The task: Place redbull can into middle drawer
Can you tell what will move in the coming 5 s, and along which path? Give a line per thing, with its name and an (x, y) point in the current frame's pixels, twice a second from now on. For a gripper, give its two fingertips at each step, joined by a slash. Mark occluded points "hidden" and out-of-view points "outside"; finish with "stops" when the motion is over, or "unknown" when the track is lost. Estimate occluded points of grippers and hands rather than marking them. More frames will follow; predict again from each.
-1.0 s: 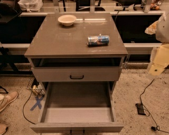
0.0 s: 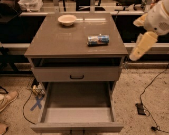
Red Bull can: (98, 40) (98, 40) (98, 40) (98, 40) (98, 40) (98, 40) (100, 40) (101, 39) (105, 40) (103, 45) (102, 51)
robot gripper: (132, 58)/(133, 51) (118, 46)/(119, 40) (106, 40)/(107, 34) (100, 42)/(101, 35) (97, 44)/(99, 37) (96, 44)/(97, 39) (98, 44)/(99, 39) (100, 44)/(101, 39) (105, 45)/(105, 40) (103, 50)/(103, 45) (101, 56)/(101, 50)

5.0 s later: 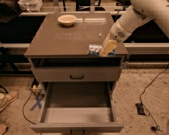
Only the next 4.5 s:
Red Bull can: (102, 51) (93, 66) (86, 77) (86, 81) (86, 90) (86, 97) (85, 103) (85, 107) (84, 108) (84, 109)
robot gripper: (101, 56)/(101, 50) (92, 70)/(92, 65) (84, 81)/(85, 76) (84, 85)/(85, 79) (84, 94)/(86, 89) (83, 100)/(85, 95) (83, 105)/(84, 101) (81, 110)/(83, 105) (77, 111)/(80, 103) (82, 113)/(84, 108)

